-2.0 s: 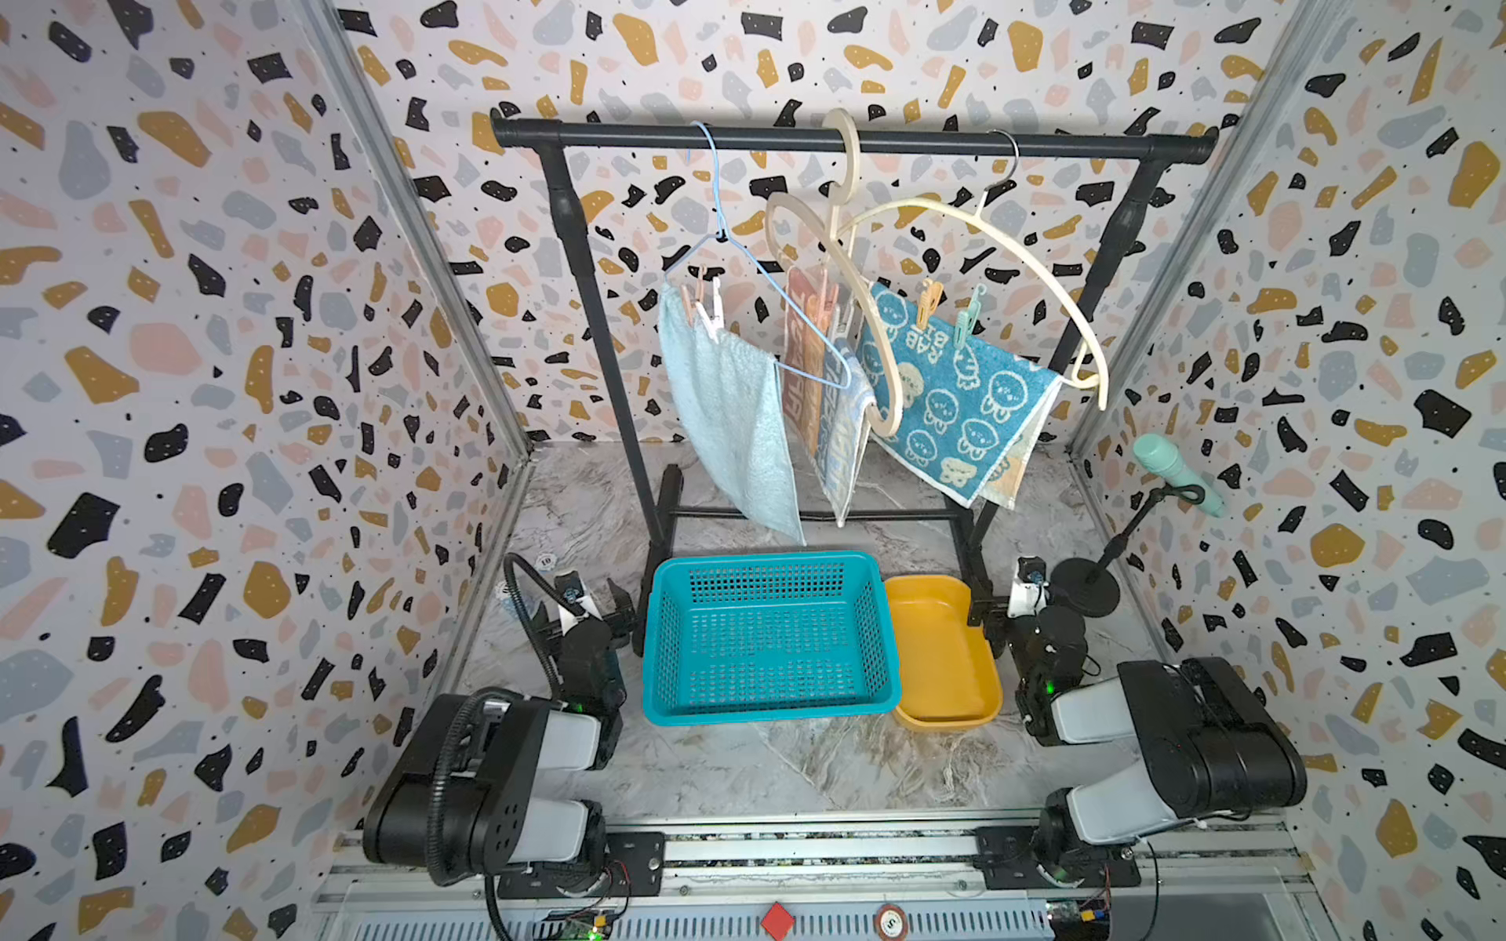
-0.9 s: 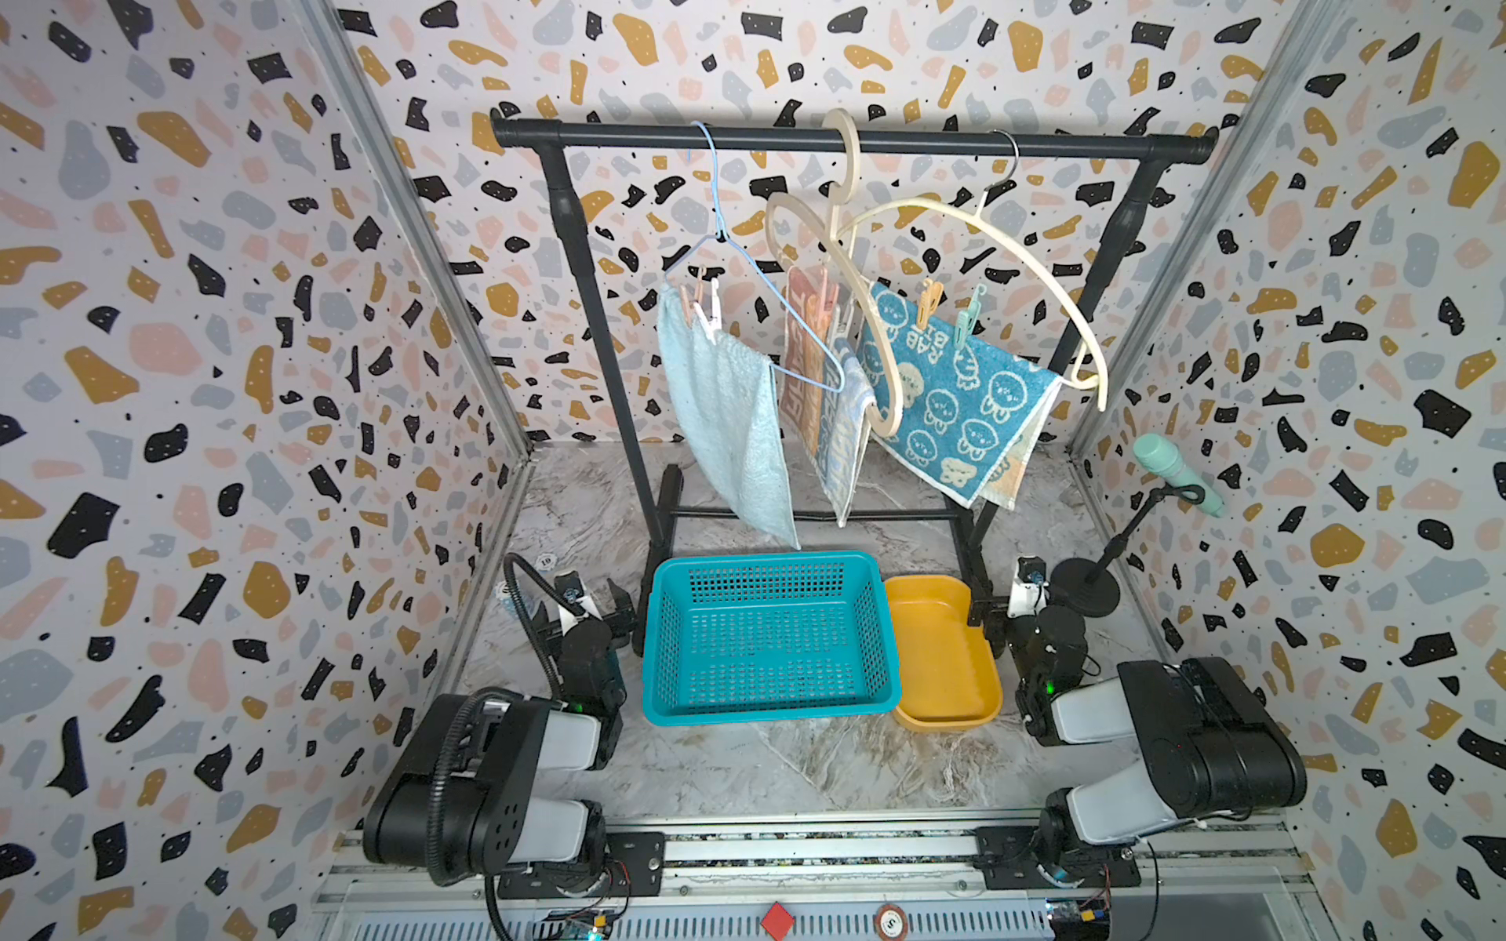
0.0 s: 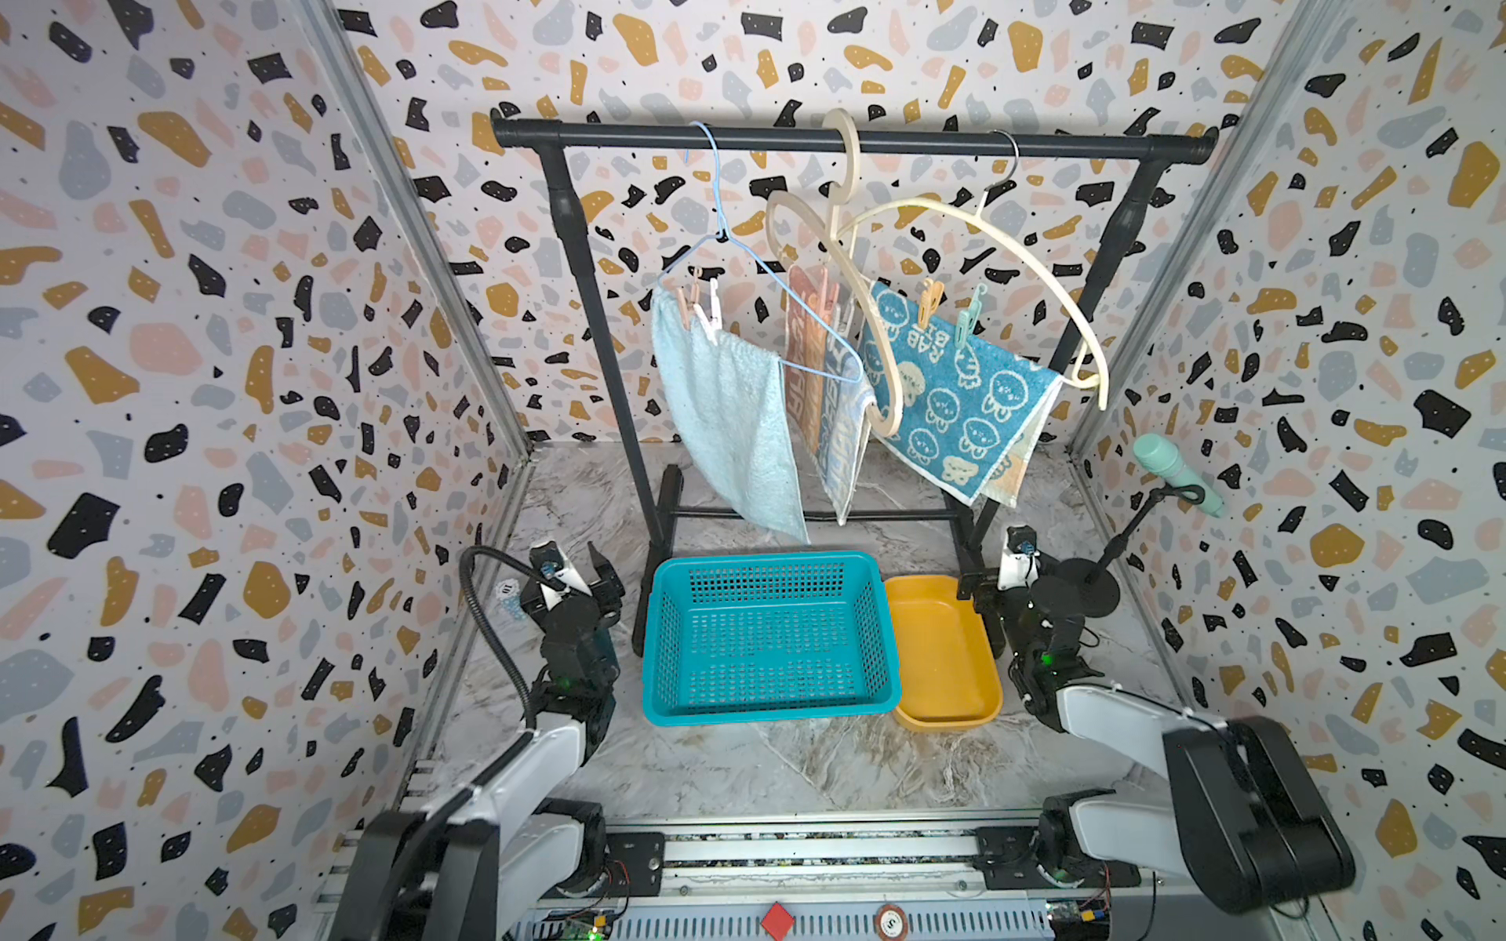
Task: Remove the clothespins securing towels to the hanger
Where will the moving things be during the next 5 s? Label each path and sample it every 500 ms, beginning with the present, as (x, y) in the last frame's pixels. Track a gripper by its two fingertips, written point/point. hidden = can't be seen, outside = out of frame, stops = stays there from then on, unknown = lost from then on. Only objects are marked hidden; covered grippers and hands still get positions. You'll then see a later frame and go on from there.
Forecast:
robot's left gripper: (540, 566)/(590, 547) (541, 525)/(594, 506) (558, 459)/(615, 451) (560, 415)/(617, 407) (571, 377)/(629, 369) (577, 371)/(634, 365) (579, 374)/(636, 367) (582, 373)/(637, 366) (591, 378)/(645, 373) stops
robot's right gripper: (966, 549)/(1025, 546) (968, 531)/(1022, 523) (889, 527)/(929, 489) (834, 477)/(877, 423) (770, 360)/(819, 320) (757, 355)/(797, 327) (776, 368)/(805, 347) (791, 365)/(808, 353) (799, 362)/(803, 359) (807, 352)/(809, 350) (818, 329)/(821, 328)

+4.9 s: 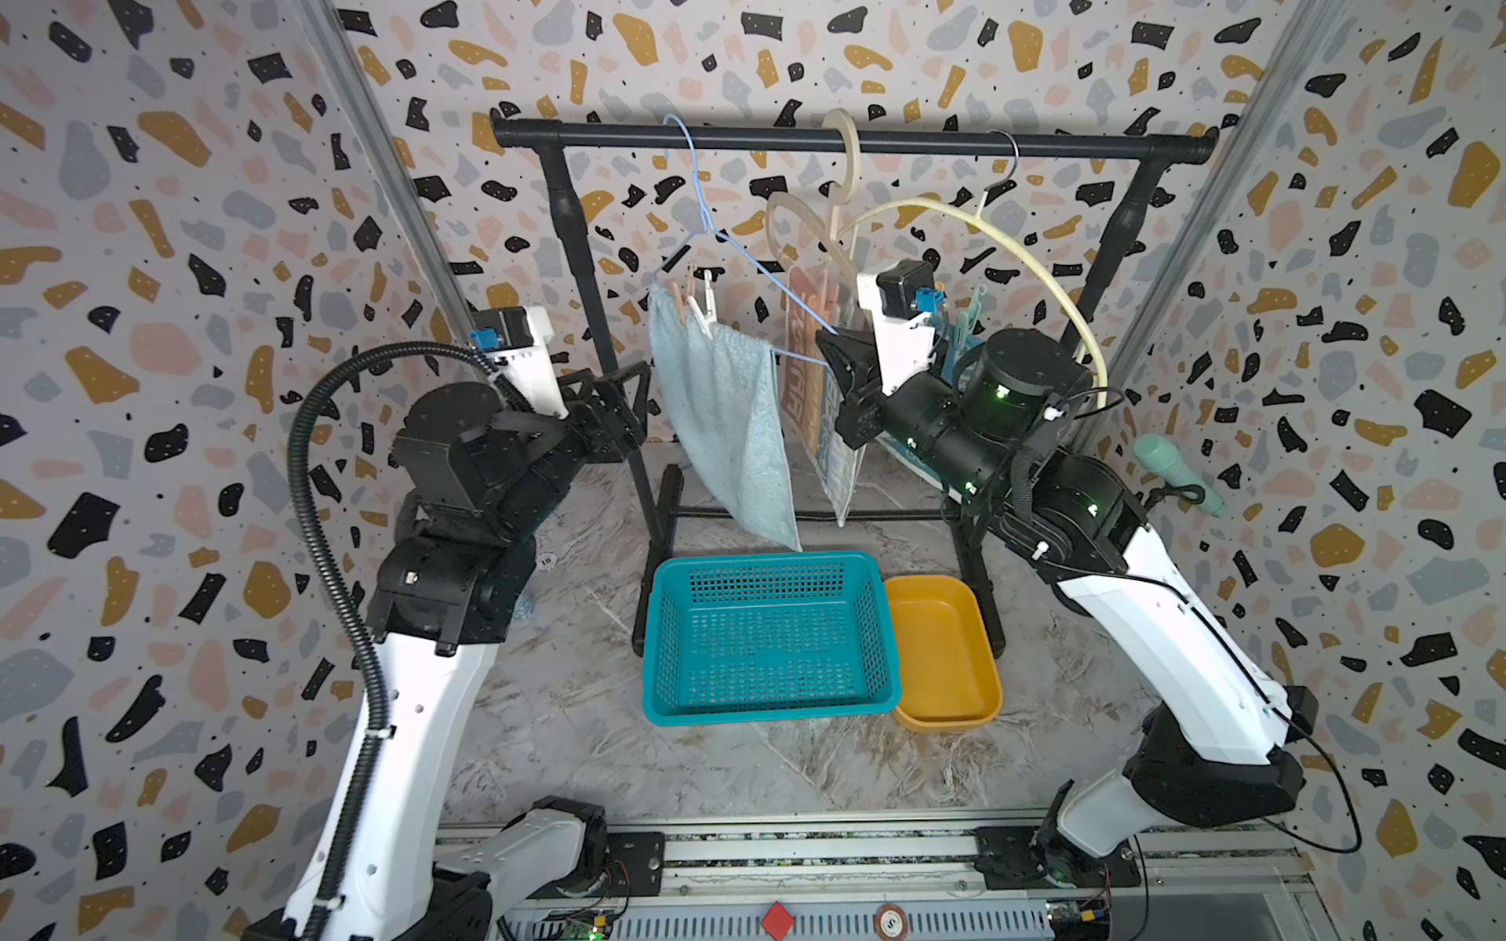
light blue wire hanger: (739, 280) (747, 259) (767, 244) (780, 277) (771, 346) (762, 407) (760, 425) (754, 483) (758, 543) (761, 565) (767, 583)
light blue towel: (722, 421) (729, 400) (740, 385) (755, 418) (748, 480) (740, 530) (745, 539) (739, 603) (741, 645) (738, 655) (739, 663)
white clothespin: (704, 301) (704, 280) (718, 263) (728, 300) (721, 369) (710, 431) (698, 457) (698, 519) (706, 586) (706, 606) (708, 621)
pink clothespin: (680, 294) (678, 277) (688, 261) (698, 297) (689, 365) (677, 425) (663, 455) (660, 521) (666, 588) (664, 607) (668, 621)
robot's left gripper: (596, 373)/(648, 369) (599, 368)/(650, 364) (601, 368)/(652, 364) (601, 371)/(653, 367) (587, 381)/(643, 381) (585, 396)/(643, 397) (590, 405)/(647, 406) (606, 415)/(659, 419) (643, 475)/(688, 482) (669, 505)/(712, 514) (710, 520)/(745, 526)
robot's right gripper: (816, 336)/(818, 334) (830, 310)/(831, 308) (871, 296)/(873, 295) (892, 335)/(894, 333) (891, 375)/(893, 374) (885, 429)/(886, 428) (892, 439)/(893, 437) (889, 498)/(890, 497) (891, 551)/(892, 549) (890, 566)/(890, 565) (893, 596)/(893, 594)

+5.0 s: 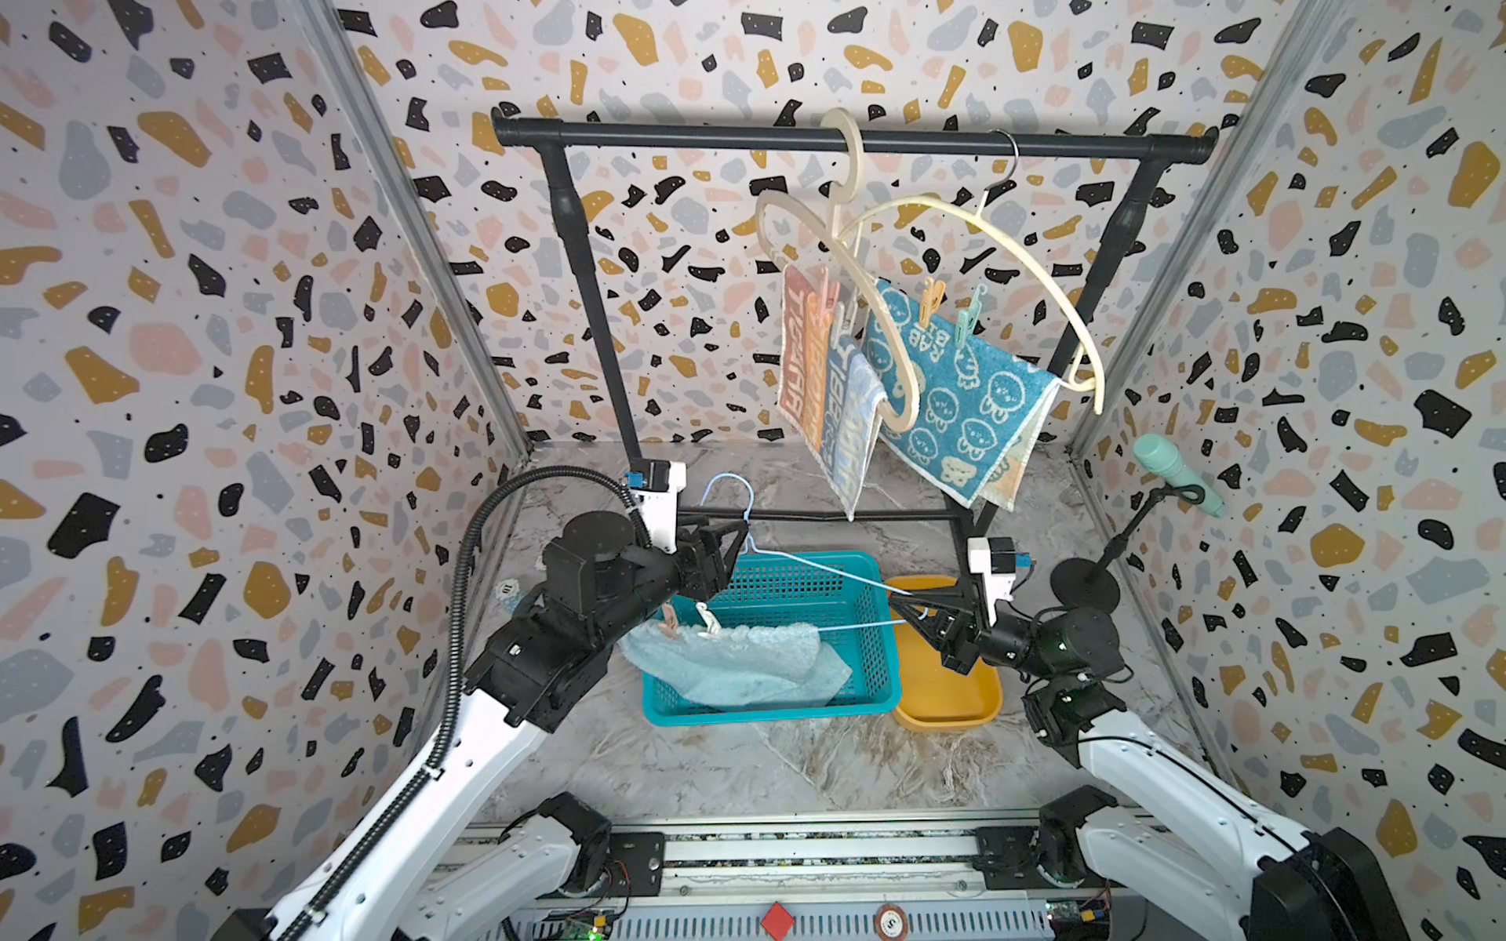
light blue wire hanger: (767, 583) (769, 569) (773, 567) (774, 565) (776, 563) (778, 562) (762, 562) (756, 560) (767, 556) (781, 553) (788, 557)
white clothespin: (708, 621) (713, 605) (717, 603) (719, 601) (721, 600) (726, 600) (746, 607) (751, 609) (756, 605) stops
pink clothespin: (668, 621) (673, 605) hidden hidden hidden (689, 612) (710, 632) (715, 638) (719, 629) (722, 620) (721, 613)
robot's left gripper: (710, 520)/(745, 526) (731, 515)/(761, 517) (752, 514)/(774, 516) (760, 515)/(774, 516) (767, 513)/(772, 514) (769, 510)/(773, 511) (769, 508)/(772, 508) (765, 512)/(767, 513) (774, 514)/(776, 515) (804, 514)/(806, 515) (803, 514)/(805, 516)
robot's right gripper: (893, 596)/(893, 594) (892, 584)/(892, 584) (890, 580)/(890, 579) (888, 576)/(888, 575) (888, 575)/(888, 574) (886, 575)/(891, 560) (918, 560)/(934, 540) (945, 558)/(966, 536) (947, 566)/(966, 538) (913, 600)/(926, 561) (870, 624)/(880, 583)

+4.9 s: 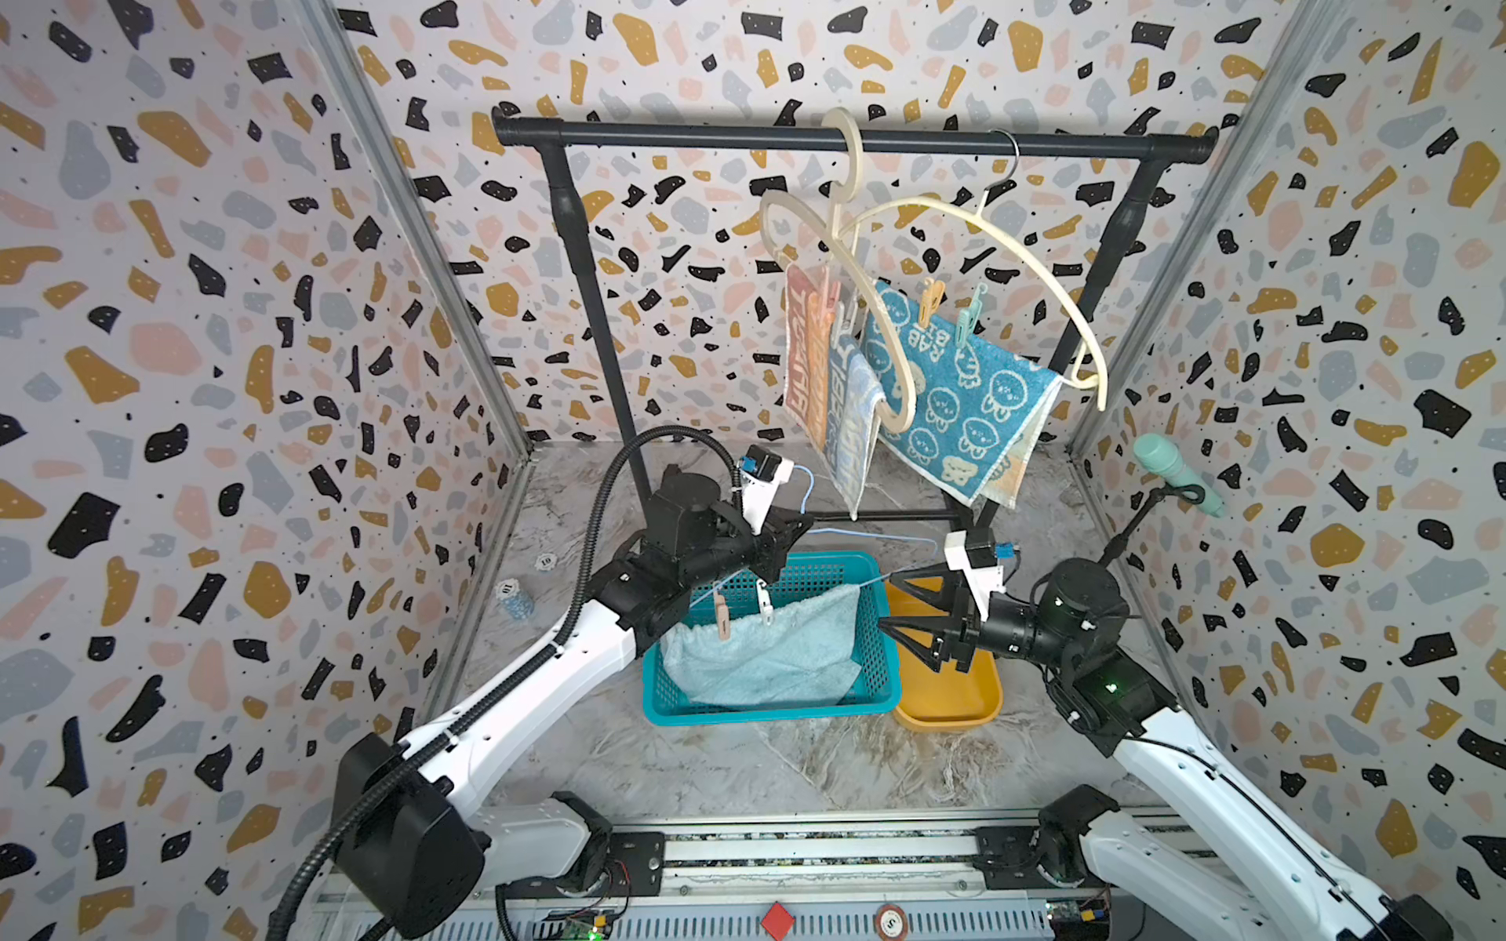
light blue wire hanger: (788, 555) (788, 565) (792, 574) (797, 582) (799, 587) (801, 591) (802, 594) (802, 595) stops
white clothespin: (765, 600) (760, 602) (765, 607) (769, 613) (771, 617) (773, 622) (774, 626) (774, 628) stops
robot's left gripper: (809, 519)/(810, 520) (806, 522)/(807, 523) (819, 533)/(820, 534) (826, 538)/(827, 539) (830, 542)/(831, 543) (834, 545)/(835, 546) stops
robot's right gripper: (879, 622)/(889, 581) (841, 625)/(852, 582) (830, 629)/(840, 586) (813, 642)/(825, 598) (790, 647)/(803, 604) (779, 649)/(791, 606) (769, 650)/(780, 609) stops

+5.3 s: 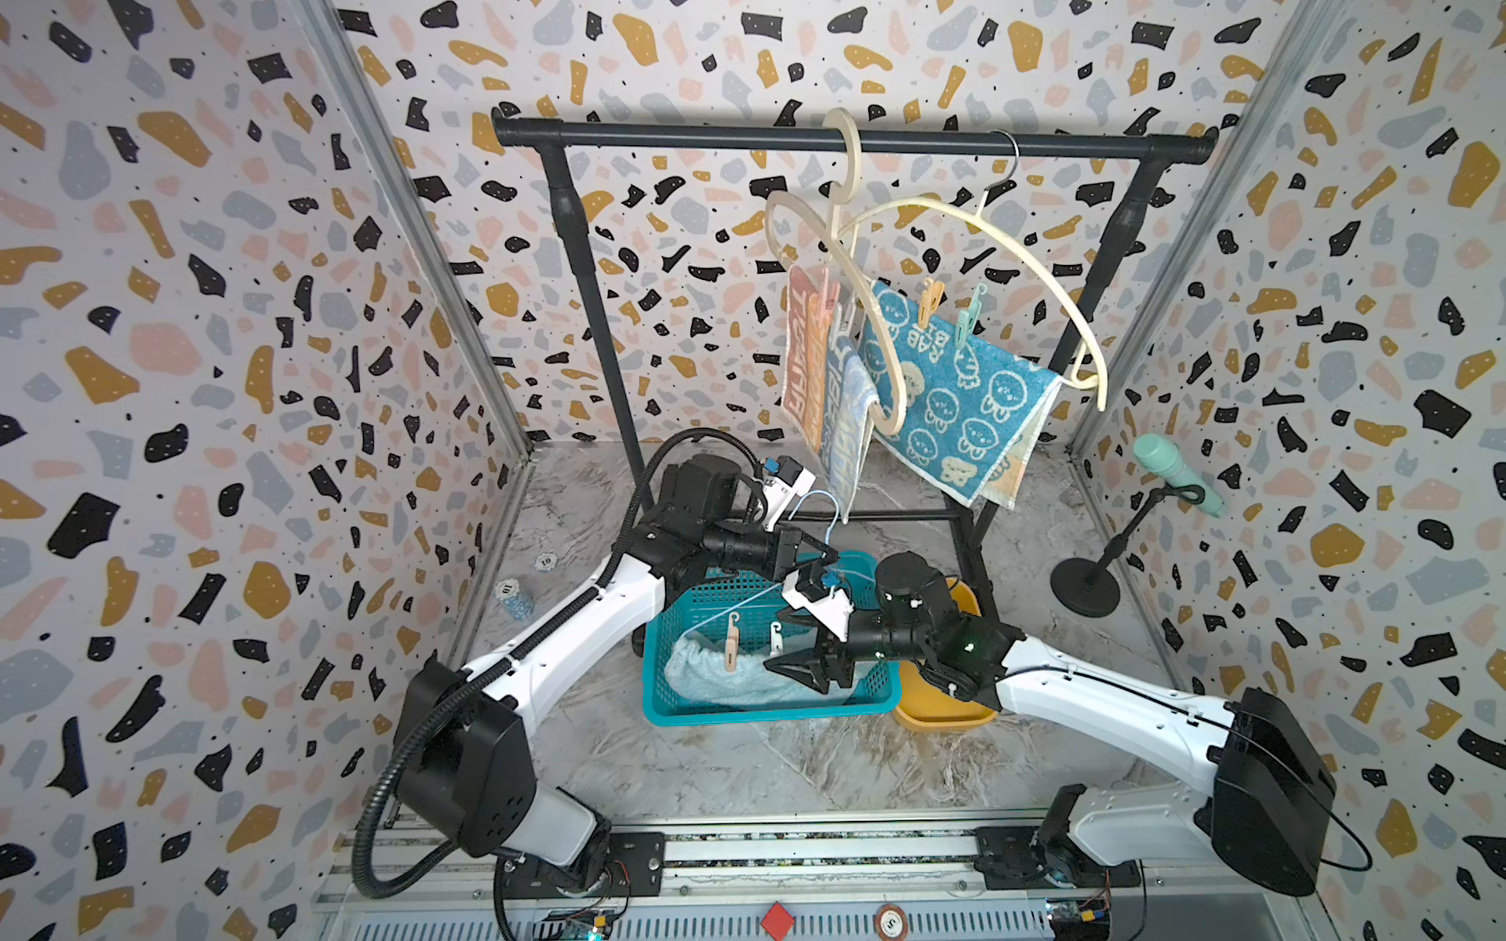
white clothespin: (776, 642) (776, 651) (775, 652) (773, 652) (772, 654) (771, 654) (769, 652) (771, 646) (776, 637) (792, 628) (844, 622)
robot's left gripper: (836, 559)/(837, 559) (837, 571)/(838, 571) (837, 570)/(838, 570) (837, 571)/(838, 571) (836, 572)/(837, 572) (835, 571)/(836, 571) (835, 571)/(836, 571) (833, 574)/(834, 574) (829, 572)/(830, 572) (811, 557)/(813, 558) (804, 559)/(805, 559)
robot's right gripper: (765, 666)/(776, 620) (762, 671)/(771, 634) (762, 672)/(769, 641) (761, 672)/(767, 646) (761, 669)/(765, 651) (761, 666)/(764, 654) (760, 658)/(763, 647) (760, 645)/(764, 635) (763, 633)/(767, 623) (779, 623)/(783, 613) (831, 617)/(837, 610)

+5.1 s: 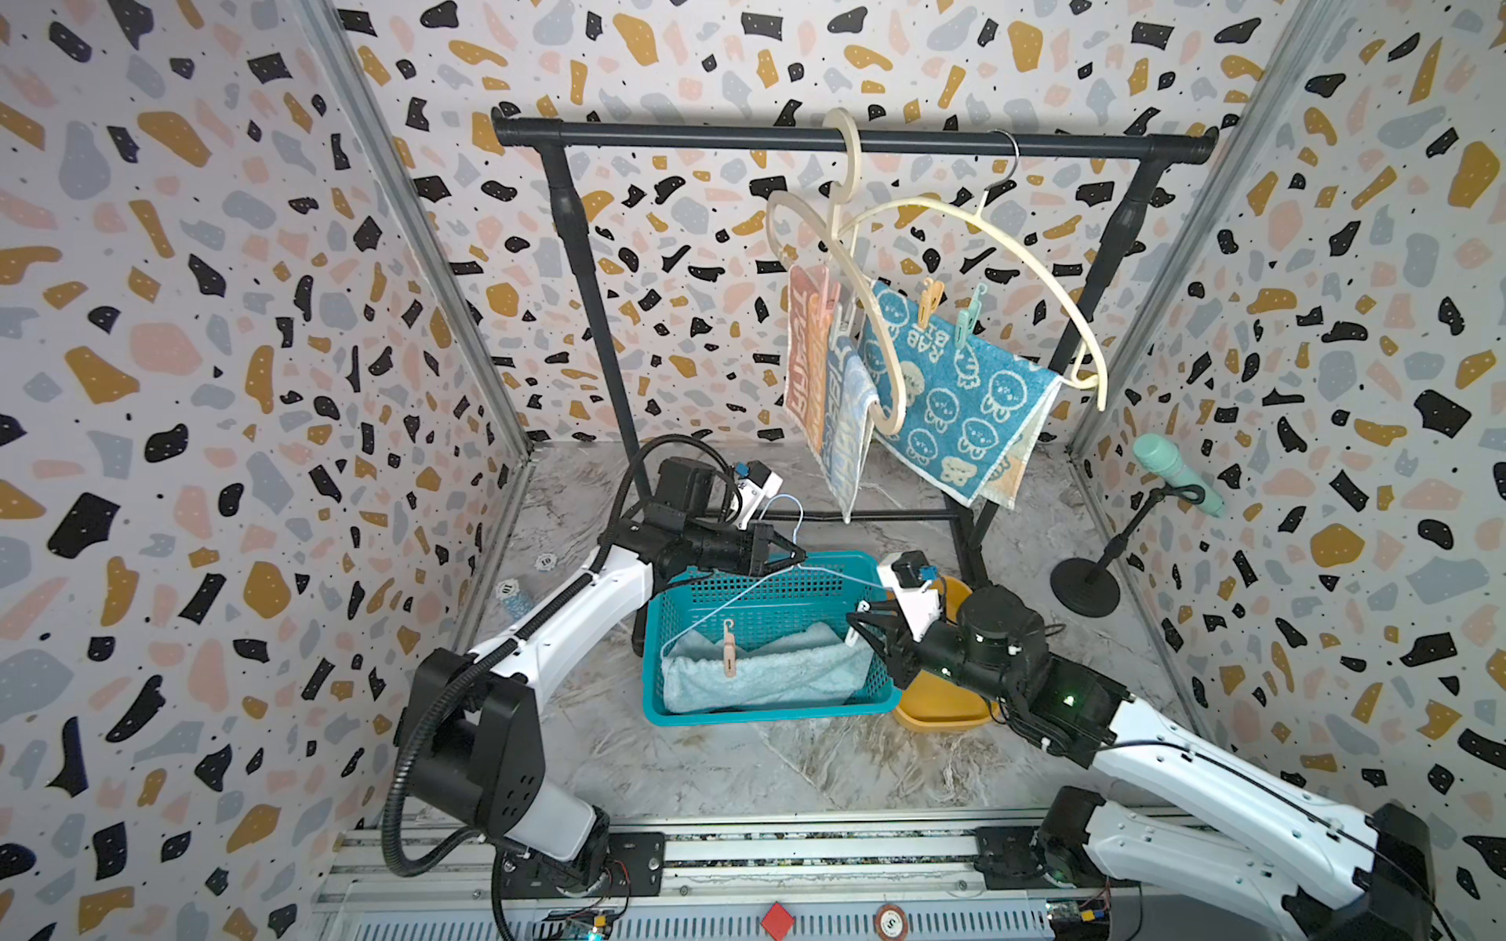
white clothespin: (856, 621) (918, 638) (937, 659) (934, 673) (927, 670) (921, 663) (920, 661) (920, 661) (920, 661) hidden hidden
robot's right gripper: (849, 616)/(856, 609) (921, 629)/(929, 626) (939, 646)/(947, 646) (934, 657)/(942, 657) (929, 654)/(942, 654) (925, 650)/(951, 650) (919, 641)/(946, 638) (888, 662)/(909, 648) (848, 674)/(865, 649) (791, 670)/(806, 637) (763, 673)/(775, 638)

